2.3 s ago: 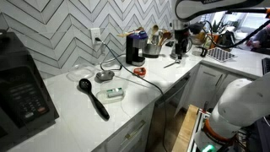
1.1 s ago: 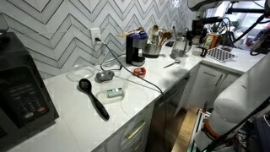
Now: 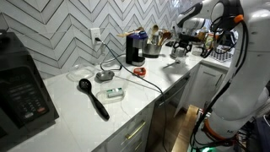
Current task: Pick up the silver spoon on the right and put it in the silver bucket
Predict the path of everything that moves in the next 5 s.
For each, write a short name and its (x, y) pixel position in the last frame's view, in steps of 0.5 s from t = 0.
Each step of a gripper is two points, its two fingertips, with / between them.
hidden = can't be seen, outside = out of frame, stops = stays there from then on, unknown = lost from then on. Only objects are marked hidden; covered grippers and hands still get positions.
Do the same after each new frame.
silver spoon: (173, 64) (173, 64) (173, 64) (173, 64) (173, 64) (173, 64) (173, 64) (175, 64) (174, 60) (174, 53) (171, 40)
gripper: (185, 56)/(175, 53) (184, 55)/(174, 53) (181, 59)/(172, 57) (180, 60)/(171, 58) (181, 62)/(172, 60) (180, 63)/(174, 62) (179, 64)/(174, 63) (176, 64)/(175, 64) (175, 61)/(174, 60) (175, 54)/(174, 54) (172, 34)/(171, 34)

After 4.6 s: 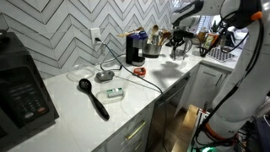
silver spoon: (175, 51) (171, 37) (167, 28) (163, 20) (163, 18) (166, 18) (162, 21) (161, 25) (161, 30) (160, 33) hidden
gripper: (175, 50)/(174, 50) (171, 31)/(169, 31) (170, 26)/(169, 26) (163, 15)/(162, 15) (163, 16)/(162, 16) (167, 15)/(166, 15) (161, 20)/(160, 20) (162, 24)/(161, 24) (161, 30)/(160, 30) (160, 35)/(159, 35) (163, 31)/(158, 31)

